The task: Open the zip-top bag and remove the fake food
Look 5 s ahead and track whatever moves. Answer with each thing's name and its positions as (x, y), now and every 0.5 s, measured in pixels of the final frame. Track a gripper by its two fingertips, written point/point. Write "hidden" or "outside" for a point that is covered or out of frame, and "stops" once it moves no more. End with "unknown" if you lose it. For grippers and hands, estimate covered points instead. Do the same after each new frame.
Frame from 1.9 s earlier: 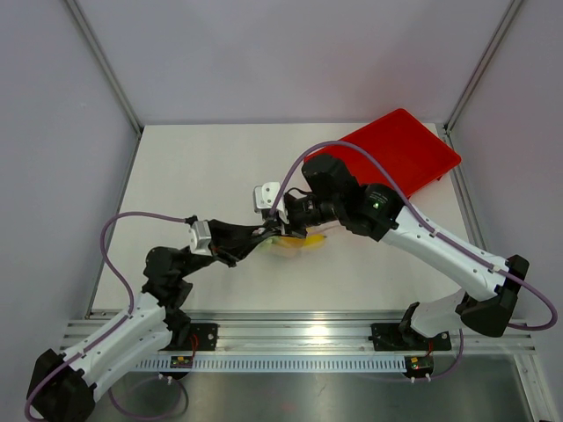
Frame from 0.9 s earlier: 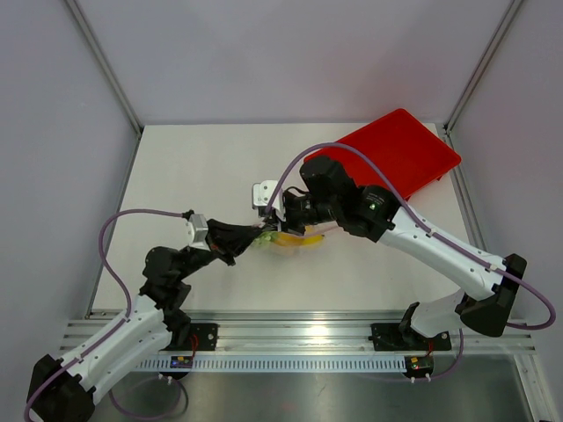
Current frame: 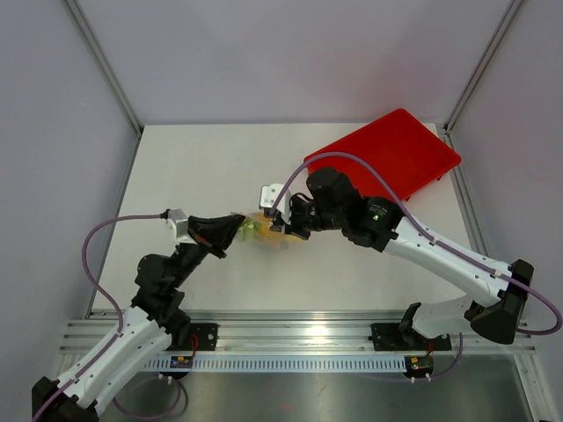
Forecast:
clear zip-top bag: (271, 229) (259, 224) (247, 223) (238, 222) (238, 224) (241, 220) (243, 219) (245, 218) (246, 218) (247, 218) (251, 216)
yellow fake lemon: (295, 233) (285, 232) (273, 232) (262, 233) (259, 238) (266, 232) (269, 231) (270, 230) (270, 229) (270, 229) hidden
green fake celery: (249, 229) (236, 223) (222, 222) (209, 222) (209, 221) (217, 220) (220, 221) (222, 221) (223, 221) (225, 222) (230, 222)
robot's left gripper: (243, 213)/(243, 213) (229, 207)/(229, 207) (209, 208)/(209, 208) (195, 210)/(195, 210) (196, 209)/(196, 209) (205, 210)/(205, 210) (210, 210)/(210, 210) (212, 211)/(212, 211) (212, 211)/(212, 211) (214, 211)/(214, 211) (221, 213)/(221, 213)
robot's right gripper: (271, 226)/(271, 225) (276, 225)/(276, 224) (278, 224)/(278, 223) (284, 227)/(284, 226) (282, 241)/(286, 218) (268, 236)/(274, 218) (264, 228)/(272, 212) (260, 233)/(264, 220) (259, 235)/(261, 229) (260, 239)/(264, 226) (260, 231)/(265, 216)

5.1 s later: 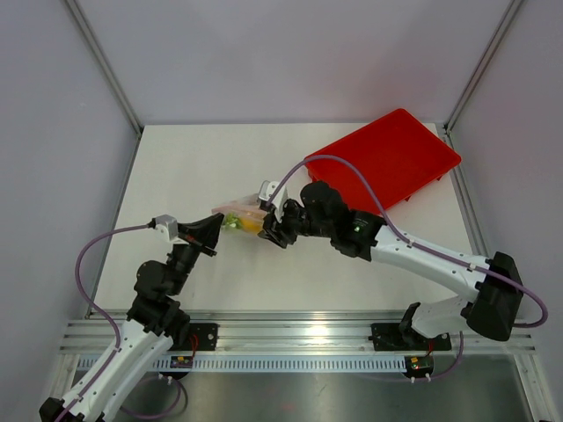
clear zip-top bag: (252, 216) (252, 217) (257, 226) (269, 226) (270, 224) (270, 224) (271, 224) (269, 224) (264, 224) (260, 224) (257, 223)
green fake celery: (230, 222) (232, 225) (244, 253) (257, 257) (255, 254) (255, 254) (255, 254) (254, 254) (247, 251) (243, 249) (240, 247)
robot's left gripper: (222, 213)/(222, 213) (218, 212)/(223, 214) (213, 207)/(228, 213) (245, 214)/(261, 225) (262, 225)/(274, 236) (266, 229)/(276, 240) (269, 232)/(279, 242) (274, 233)/(274, 233) (252, 216)/(252, 216) (244, 212)/(244, 212) (245, 209)/(245, 209)
robot's right gripper: (259, 234)/(264, 220) (263, 236)/(263, 236) (277, 247)/(277, 247) (285, 246)/(285, 246) (284, 242)/(284, 242) (285, 245)/(285, 245) (285, 246)/(285, 246) (284, 246)/(284, 246) (277, 259)/(277, 259) (271, 260)/(272, 242) (271, 236)/(283, 212)

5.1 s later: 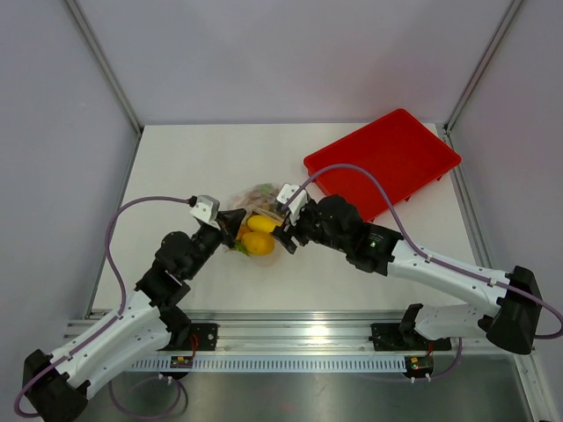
clear zip-top bag: (256, 223) (256, 222) (256, 221) (258, 216) (246, 211) (242, 207) (243, 202) (244, 200) (243, 201) stops
yellow fake lemon: (258, 243) (258, 242) (258, 240) (261, 236) (254, 230) (256, 222) (264, 213) (269, 210) stops
green fake celery: (239, 246) (239, 245) (239, 244) (240, 241) (236, 239) (239, 234) (245, 228) (248, 226) stops
robot's left gripper: (245, 209)/(245, 209) (247, 209)/(247, 209) (245, 208)/(245, 208) (239, 208)/(239, 208) (238, 208)/(238, 208) (252, 208)/(252, 208) (258, 192)/(258, 192) (262, 191)/(262, 191) stops
robot's right gripper: (271, 232)/(285, 208) (274, 228)/(292, 206) (277, 227)/(295, 207) (282, 216)/(298, 202) (270, 203)/(282, 193) (256, 199)/(278, 184) (275, 190)/(298, 185) (267, 200)/(287, 198) (260, 213)/(284, 214) (255, 214)/(280, 218) (258, 218)/(279, 221)

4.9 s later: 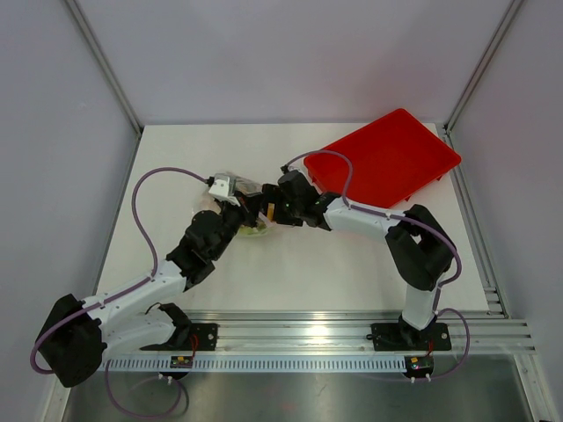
yellow fake lemon: (270, 211) (271, 211) (271, 211) (268, 210) (271, 212) (273, 213) (274, 212) (273, 212) (273, 212) (272, 212) (288, 201)
robot's right gripper: (256, 218)/(280, 221) (260, 218)/(279, 221) (264, 213)/(282, 216) (267, 210)/(282, 212) (265, 209)/(283, 211) (261, 212)/(283, 214) (259, 216)/(282, 217) (263, 218)/(282, 218) (262, 218)/(279, 219) (264, 211)/(280, 212) (278, 197)/(294, 199)

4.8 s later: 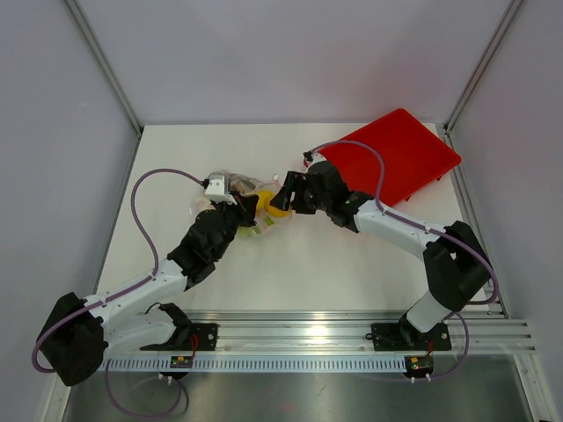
yellow fake lemon: (279, 207) (304, 192) (331, 179) (349, 193) (355, 202) hidden hidden hidden (354, 202) stops
robot's right gripper: (272, 203)/(288, 205) (292, 190)/(309, 194) (328, 174)/(345, 182) (345, 188)/(362, 196) (342, 188)/(368, 198) (334, 181)/(356, 190) (286, 198)/(302, 197) (270, 212)/(283, 208) (259, 220)/(273, 213) (251, 227)/(267, 219) (248, 231)/(264, 224)

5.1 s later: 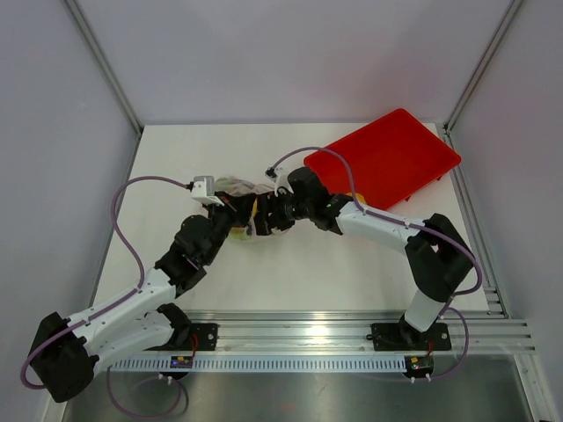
clear zip-top bag: (246, 206) (246, 207) (247, 207) (250, 205) (254, 203) (262, 203) (270, 205) (274, 209) (278, 212) (281, 212) (283, 212)
green fake celery: (245, 230) (246, 231) (249, 230) (256, 226) (264, 222) (272, 220) (277, 219) (279, 219) (282, 218) (286, 216) (289, 214)
robot's left gripper: (253, 193)/(253, 193) (252, 192)/(252, 192) (250, 191)/(250, 191) (251, 193)/(251, 193) (260, 199)/(260, 199) (263, 202)/(263, 202) (273, 200)/(273, 200) (282, 206)/(282, 206) (281, 205)/(281, 205) (281, 203)/(281, 203) (278, 201)/(278, 201)
robot's right gripper: (248, 232)/(264, 226) (254, 237)/(264, 235) (258, 239)/(258, 239) (267, 223)/(267, 223) (282, 211)/(282, 211) (294, 198)/(294, 198) (292, 203)/(292, 203) (291, 200)/(291, 200) (295, 191)/(295, 191) (299, 188)/(299, 188) (300, 196)/(300, 196)

